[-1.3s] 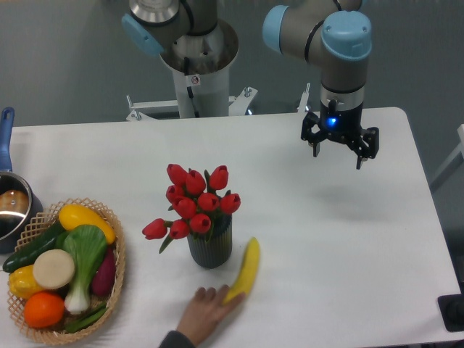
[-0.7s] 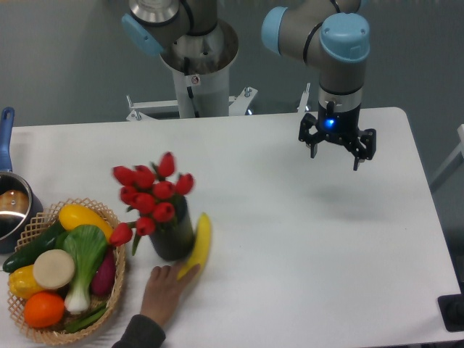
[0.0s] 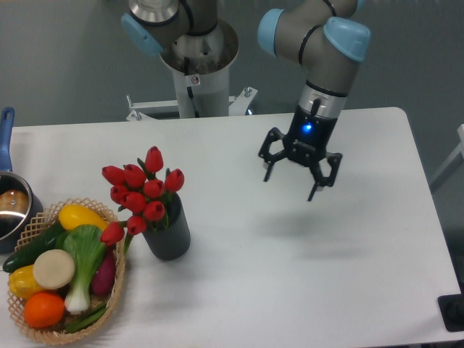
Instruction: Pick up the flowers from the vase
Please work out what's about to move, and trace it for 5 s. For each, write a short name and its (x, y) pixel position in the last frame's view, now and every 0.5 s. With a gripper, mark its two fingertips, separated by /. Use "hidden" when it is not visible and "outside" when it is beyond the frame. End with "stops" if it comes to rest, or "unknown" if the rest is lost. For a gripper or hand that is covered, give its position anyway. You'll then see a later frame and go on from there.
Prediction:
red tulip bouquet: (143, 197) (146, 199) (146, 199) (139, 199) (117, 202) (123, 199) (134, 187) (153, 165) (181, 144) (225, 144) (286, 185)
dark ribbed vase: (164, 223) (164, 223) (164, 223) (162, 225) (155, 228) (150, 221) (146, 219) stops
gripper: (308, 198)/(268, 180) (254, 212)/(216, 187) (200, 203)/(168, 174) (159, 209)/(131, 175) (129, 204)/(129, 204) (136, 205)/(136, 205) (143, 191)/(143, 191) (152, 170)/(152, 170) (173, 154)/(173, 154) (214, 148)/(214, 148) (292, 188)/(292, 188)

